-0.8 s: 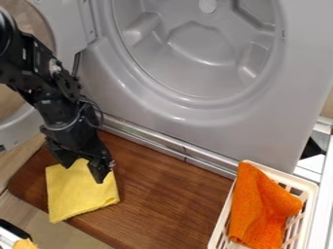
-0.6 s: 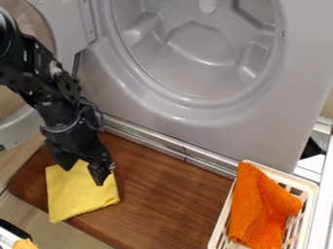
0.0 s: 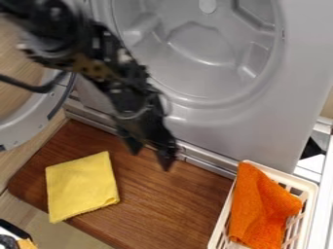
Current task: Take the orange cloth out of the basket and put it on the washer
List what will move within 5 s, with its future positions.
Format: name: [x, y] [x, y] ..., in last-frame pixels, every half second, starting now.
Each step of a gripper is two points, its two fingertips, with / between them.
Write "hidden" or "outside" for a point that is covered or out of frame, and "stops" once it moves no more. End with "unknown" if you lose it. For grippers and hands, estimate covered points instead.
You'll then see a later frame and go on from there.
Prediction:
orange cloth: [261, 208] [259, 209] [248, 217] [239, 223] [238, 227] [237, 229] [226, 204] [221, 179] [207, 162] [194, 144] [181, 126]
white plastic basket: [264, 218] [261, 220] [248, 228] [238, 235] [239, 238] [240, 241] [228, 222] [222, 201] [212, 195] [203, 189] [194, 183]
black robot gripper: [134, 154]/[166, 171] [194, 158]/[225, 178] [210, 178]/[238, 199] [222, 194]/[247, 214] [224, 200]/[238, 210] [225, 203]/[230, 206] [219, 172]/[223, 175] [213, 147]/[217, 151] [198, 130]/[203, 134] [184, 113]/[189, 117] [170, 96]/[174, 100]

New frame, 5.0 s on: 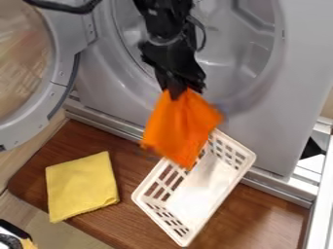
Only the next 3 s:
orange cloth: [181, 126] [191, 99] [197, 82] stops
black robot gripper: [170, 96]/[174, 100] [181, 71]/[185, 74] [189, 57]/[194, 61] [193, 62]/[199, 66] [189, 60]/[208, 71] [179, 52]/[206, 70] [162, 65]/[194, 87]

